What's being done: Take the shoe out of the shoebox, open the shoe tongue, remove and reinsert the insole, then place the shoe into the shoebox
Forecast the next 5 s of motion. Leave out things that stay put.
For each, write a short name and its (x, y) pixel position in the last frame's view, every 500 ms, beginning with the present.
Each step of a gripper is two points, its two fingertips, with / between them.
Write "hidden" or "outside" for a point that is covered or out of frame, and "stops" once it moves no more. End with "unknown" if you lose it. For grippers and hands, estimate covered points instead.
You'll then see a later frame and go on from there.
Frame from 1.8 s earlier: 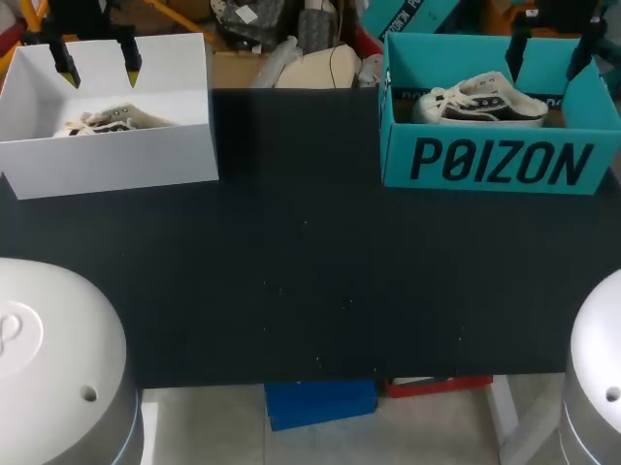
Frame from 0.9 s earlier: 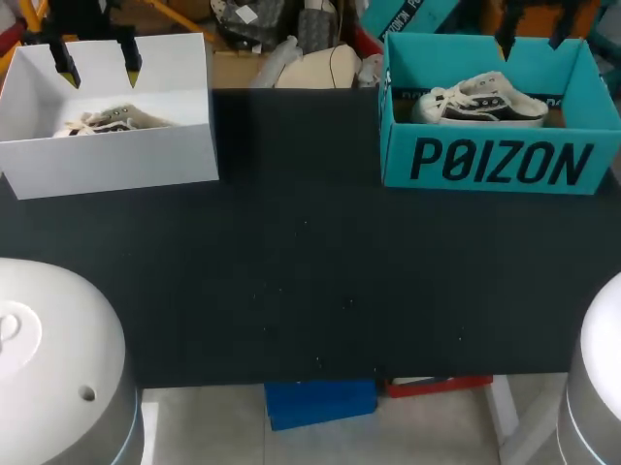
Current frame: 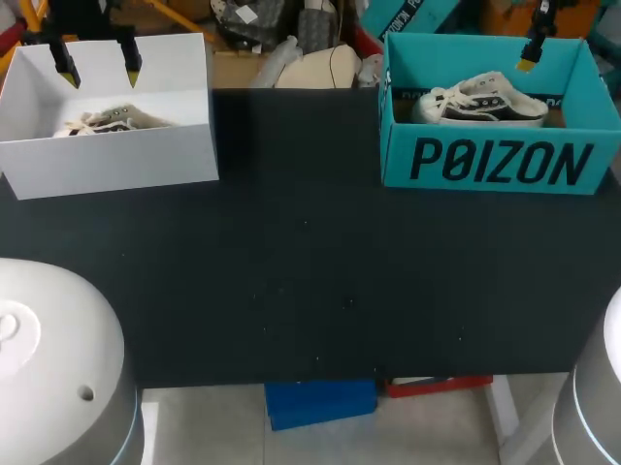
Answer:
black and white canvas sneaker: (480, 103) (480, 103) (480, 103) (480, 103) (480, 103) (480, 103) (485, 99) (500, 81) (503, 42) (439, 21) (345, 52)
robot's right gripper: (521, 68)/(530, 40) (505, 87)/(499, 68) (498, 102)/(496, 90) (496, 109)/(495, 98) (487, 118)/(487, 109) (484, 125)/(484, 117) (486, 123)/(486, 122) (504, 96)/(504, 95) (522, 53)/(522, 53) (455, 28)/(455, 27) (351, 58)/(351, 58)

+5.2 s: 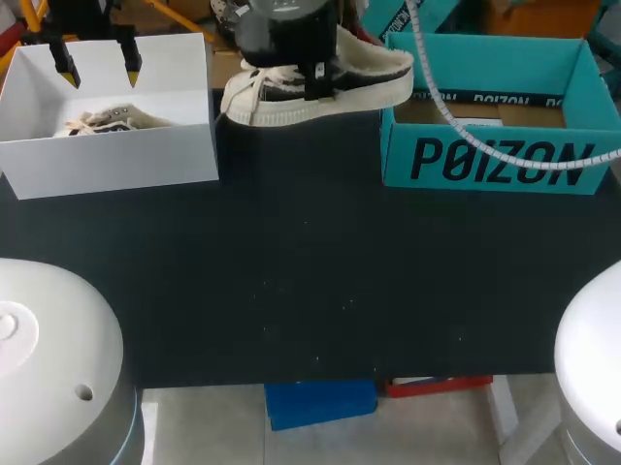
black and white canvas sneaker: (318, 83) (315, 85) (283, 139) (283, 195) (287, 223) (284, 236) stops
robot's right gripper: (330, 93)/(330, 92) (324, 102)/(324, 101) (295, 147)/(295, 146) (293, 205)/(293, 204) (294, 237)/(294, 236) (290, 255)/(290, 255) (275, 250)/(274, 219) (278, 217)/(261, 171) (292, 219)/(274, 171) (292, 219)/(275, 171) (304, 225)/(307, 177)

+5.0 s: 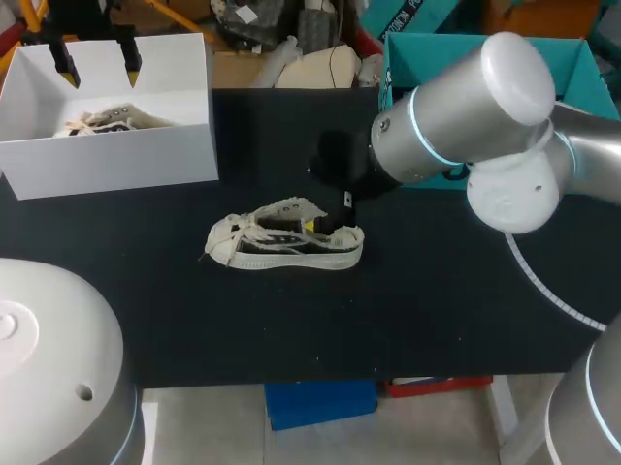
robot's left gripper: (79, 83)/(130, 84) (79, 83)/(130, 84) (79, 83)/(130, 83) (79, 83)/(130, 84) (79, 83)/(130, 84) (79, 83)/(130, 83) (79, 83)/(130, 84) (79, 83)/(130, 84) (79, 83)/(130, 84) (83, 84)/(134, 84) (132, 108)/(186, 109)
robot's right gripper: (304, 225)/(307, 177) (330, 244)/(340, 199) (347, 243)/(353, 201) (342, 251)/(346, 210) (339, 258)/(341, 218) (334, 264)/(337, 226) (333, 268)/(335, 230) (332, 268)/(334, 231) (330, 263)/(332, 232) stops

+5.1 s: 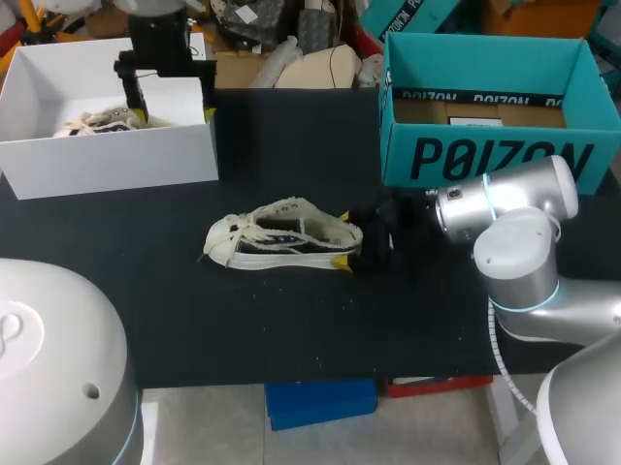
robot's left gripper: (145, 117)/(199, 117) (172, 140)/(226, 141) (186, 153)/(241, 157) (226, 190)/(280, 201) (258, 205)/(306, 223) (269, 216)/(313, 236) (262, 216)/(302, 237) (266, 221)/(289, 234) (280, 225)/(281, 226) (269, 207)/(270, 208) (243, 200)/(244, 200)

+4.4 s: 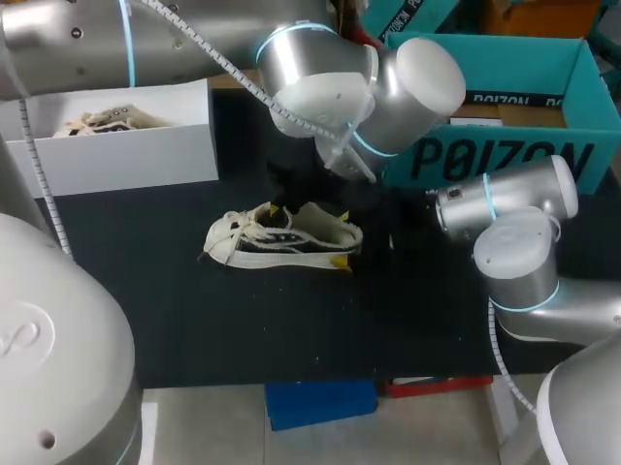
robot's left gripper: (275, 211)/(276, 212) (246, 199)/(247, 200) (218, 197)/(238, 205) (179, 199)/(226, 214) (170, 212)/(217, 225) (179, 208)/(226, 221) (220, 182)/(240, 190) (258, 198)/(258, 198) (260, 200)/(260, 200) (280, 196)/(280, 196) (295, 200)/(295, 200)

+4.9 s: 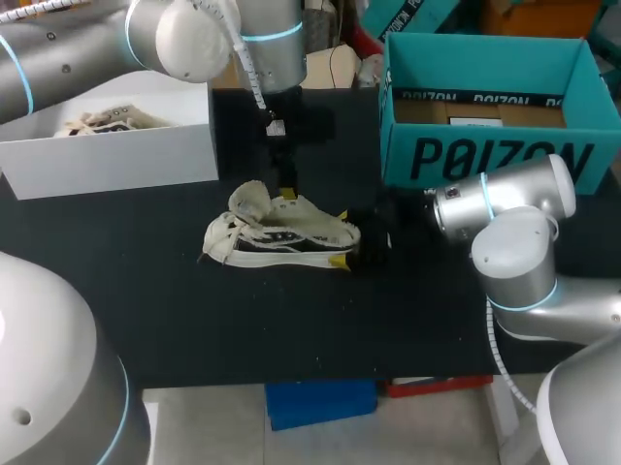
robot's left gripper: (293, 197)/(293, 197) (300, 212)/(300, 212) (299, 212)/(299, 212) (296, 229)/(296, 229) (297, 246)/(297, 246) (298, 254)/(298, 254) (298, 259)/(298, 259) (299, 249)/(297, 260) (296, 247)/(294, 261) (292, 232)/(293, 249) (288, 231)/(290, 244)

